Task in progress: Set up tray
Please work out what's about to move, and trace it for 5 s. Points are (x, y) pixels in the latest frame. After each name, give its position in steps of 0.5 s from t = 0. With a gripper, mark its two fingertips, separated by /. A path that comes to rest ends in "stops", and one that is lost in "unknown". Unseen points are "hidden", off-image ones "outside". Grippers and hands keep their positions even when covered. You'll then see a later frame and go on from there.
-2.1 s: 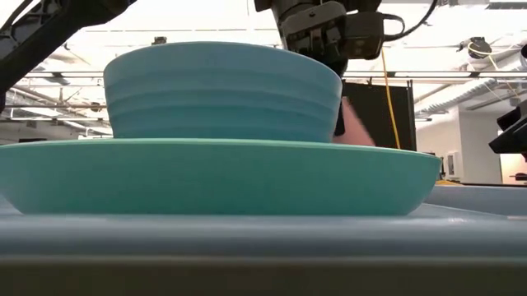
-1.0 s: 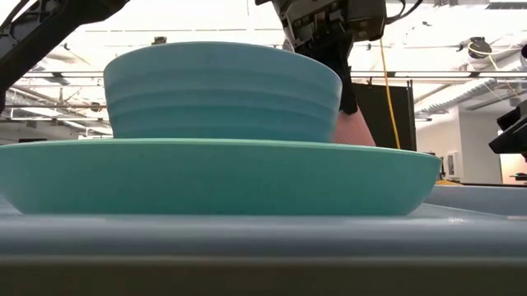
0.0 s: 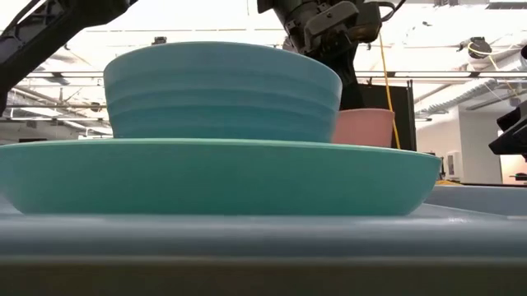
robot's left gripper: (358, 113)/(360, 108) (346, 62)/(347, 59) outside outside outside outside outside outside outside outside outside
robot's right gripper: outside/(506, 142) outside/(506, 143) outside/(520, 119) outside outside outside outside outside outside outside outside

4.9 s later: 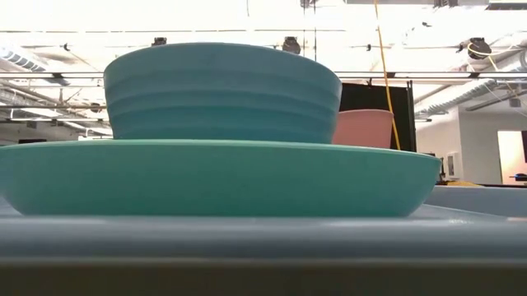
yellow cloth napkin: (454, 185) (462, 186) (466, 176) (466, 159) (467, 142) (450, 136) (417, 135) (357, 134) hidden hidden hidden
robot's left gripper: outside outside outside outside outside outside outside outside outside outside (161, 21)/(160, 18)
robot's right gripper: outside outside outside outside (502, 82)/(502, 82) (459, 68)/(459, 68) (427, 75)/(427, 75) (369, 78)/(369, 78) (322, 87)/(322, 87) (285, 93)/(285, 93) (255, 99)/(255, 99)

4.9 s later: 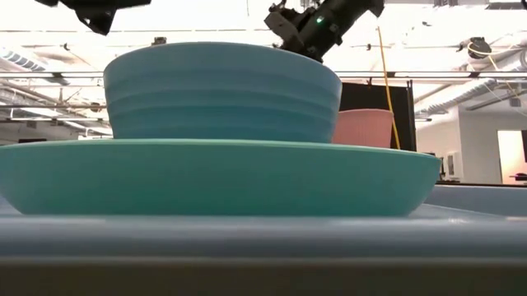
robot's left gripper: (155, 1)/outside (171, 67)/(171, 65) (180, 87)/(185, 81) (188, 93)/(199, 88) (194, 109)/(204, 114) (194, 113)/(198, 117) (193, 115)/(193, 115) (183, 115)/(183, 116) (174, 119)/(174, 120) (156, 129)/(156, 130) (121, 143)/(121, 144)
robot's right gripper: (263, 92)/(263, 92) (238, 104)/(238, 104) (232, 95)/(232, 95) (231, 97)/(231, 97) (229, 95)/(229, 95) (228, 94)/(228, 94) (227, 93)/(227, 93) (223, 89)/(224, 90) (215, 76)/(216, 78) (202, 53)/(211, 69) (198, 43)/(207, 60)

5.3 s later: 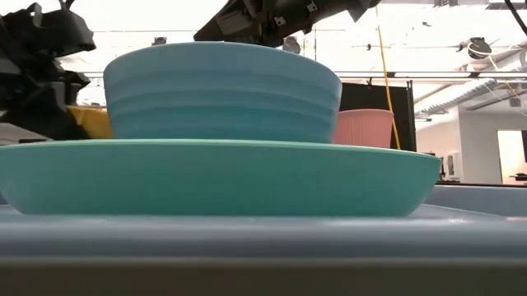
yellow cloth napkin: (117, 148) (86, 146) (54, 141) (23, 137) (5, 133) (2, 163) (2, 201) stops
robot's left gripper: (96, 148)/(95, 149) (56, 150)/(55, 150) (6, 142)/(4, 142) outside outside outside outside outside outside outside outside
robot's right gripper: (195, 35)/(204, 53) (191, 17)/(199, 39) outside/(195, 23) outside/(195, 21) outside/(195, 21) outside/(195, 16) outside/(194, 15) outside/(194, 15) outside/(194, 12) stops

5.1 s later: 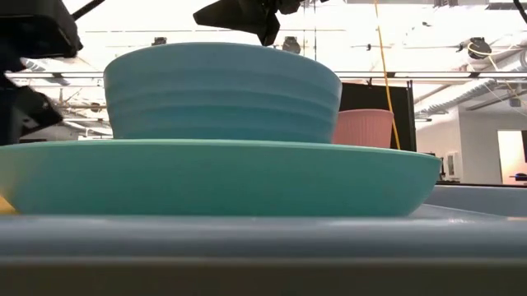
pink cup: (359, 151) (359, 151) (375, 152) (394, 151) (400, 151) stops
yellow cloth napkin: (3, 204) (6, 206) (31, 206) (49, 191) (56, 188) (63, 189) stops
blue bowl: (222, 120) (222, 120) (261, 119) (275, 128) (279, 132) stops
green plate: (214, 178) (214, 178) (270, 180) (290, 177) (295, 177) stops
grey-blue tray: (263, 234) (263, 234) (267, 238) (270, 230) (272, 225) stops
robot's left gripper: (10, 165)/outside (12, 184)/(9, 183) (29, 247)/(28, 247) (87, 223)/(86, 223) (122, 205)/(122, 205) (142, 199)/(141, 200) (156, 196)/(156, 196) (154, 197)/(154, 198) (153, 151)/(152, 152) (129, 99)/(127, 98) (121, 93)/(120, 92)
robot's right gripper: outside/(194, 12) outside/(195, 13) outside/(196, 15) outside/(196, 15) outside/(196, 15) outside/(196, 15) outside/(196, 15) outside/(197, 10) outside (329, 26)/(326, 44) (410, 104)/(409, 105)

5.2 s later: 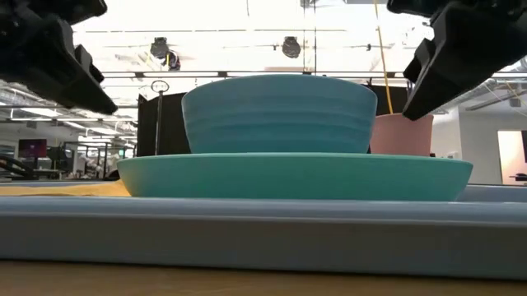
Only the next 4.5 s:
yellow cloth napkin: (66, 190) (66, 190) (66, 190) (66, 190) (76, 190) (79, 190) (81, 190) stops
blue bowl: (279, 132) (279, 132) (279, 132) (279, 132) (300, 130) (307, 130) stops
green plate: (295, 177) (295, 177) (295, 177) (295, 177) (321, 176) (331, 176) (335, 176) (339, 177) stops
robot's left gripper: (118, 110)/(118, 110) (105, 194)/(104, 194) (95, 212)/(94, 212) (83, 227)/(82, 227) (80, 229)/(80, 229) (80, 229)/(80, 229) (81, 226)/(81, 225) (100, 177)/(99, 176) (118, 148)/(118, 148) (159, 57)/(159, 56)
robot's right gripper: (412, 106)/(412, 106) (415, 139)/(415, 139) (403, 152)/(403, 152) (427, 169)/(427, 169) (445, 180)/(445, 180) (453, 182)/(453, 182) (445, 144)/(445, 144) (419, 68)/(419, 68) (371, 47)/(371, 47) (316, 46)/(316, 46)

